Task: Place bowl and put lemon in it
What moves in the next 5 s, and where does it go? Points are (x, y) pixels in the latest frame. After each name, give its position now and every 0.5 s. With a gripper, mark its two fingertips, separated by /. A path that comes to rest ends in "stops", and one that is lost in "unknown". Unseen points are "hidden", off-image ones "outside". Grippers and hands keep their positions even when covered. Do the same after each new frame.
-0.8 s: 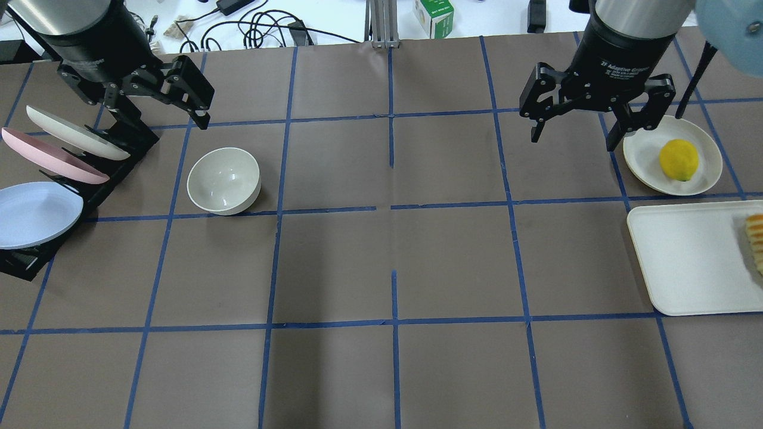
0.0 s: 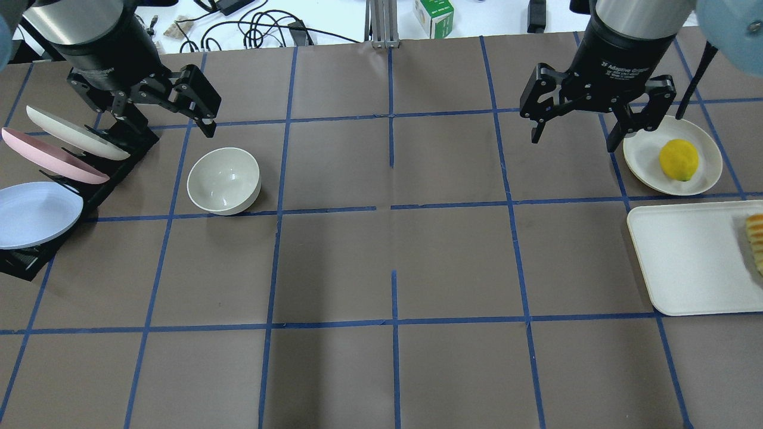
white bowl: (224, 181) (224, 181) (224, 181) (224, 181) (225, 182) (226, 183) (237, 179) (251, 174) (327, 178) (362, 188) (385, 195)
yellow lemon: (678, 160) (678, 160) (678, 160) (678, 160) (678, 160) (678, 160) (681, 159) (684, 159) (678, 148) (615, 138) (549, 138)
robot's left gripper: (147, 136)/(210, 139) (137, 151)/(191, 150) (159, 165)/(202, 164) (180, 188)/(216, 189) (195, 192)/(209, 192) (202, 187)/(202, 187) (208, 180)/(208, 180) (234, 176)/(234, 176) (321, 188)/(321, 188) (352, 196)/(352, 196) (339, 185)/(346, 184)
robot's right gripper: (539, 140)/(607, 148) (598, 135)/(665, 142) (636, 136)/(692, 140) (646, 143)/(692, 139) (662, 147)/(702, 137) (658, 156)/(695, 145) (656, 159)/(693, 151) (666, 155)/(692, 150) (643, 140)/(672, 138) (586, 131)/(617, 132) (513, 131)/(545, 136)

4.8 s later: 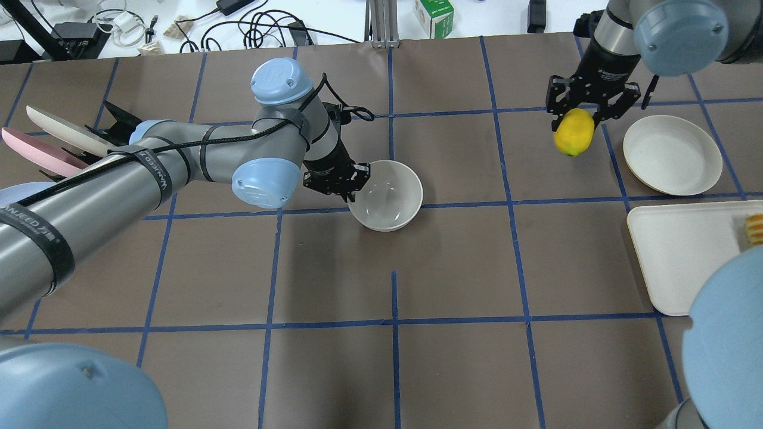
yellow lemon: (573, 132) (503, 149) (432, 165) (378, 183) (379, 204) stops
robot's left gripper: (348, 196)/(349, 196) (293, 156)/(325, 149) (204, 148)/(253, 142) (184, 157)/(240, 157) (177, 133)/(236, 134) (174, 129)/(234, 131) (165, 129)/(225, 129) (155, 131)/(217, 128) (148, 126)/(212, 123) (145, 125)/(209, 122) (149, 136)/(214, 129)
robot's right gripper: (539, 129)/(570, 133) (469, 139)/(500, 142) (400, 145)/(430, 149) (363, 178)/(391, 180) (369, 201)/(396, 201) (367, 200)/(397, 200) (365, 183)/(407, 184) (415, 147)/(464, 151) (498, 134)/(557, 138) (526, 142)/(588, 143) (534, 147)/(597, 148)

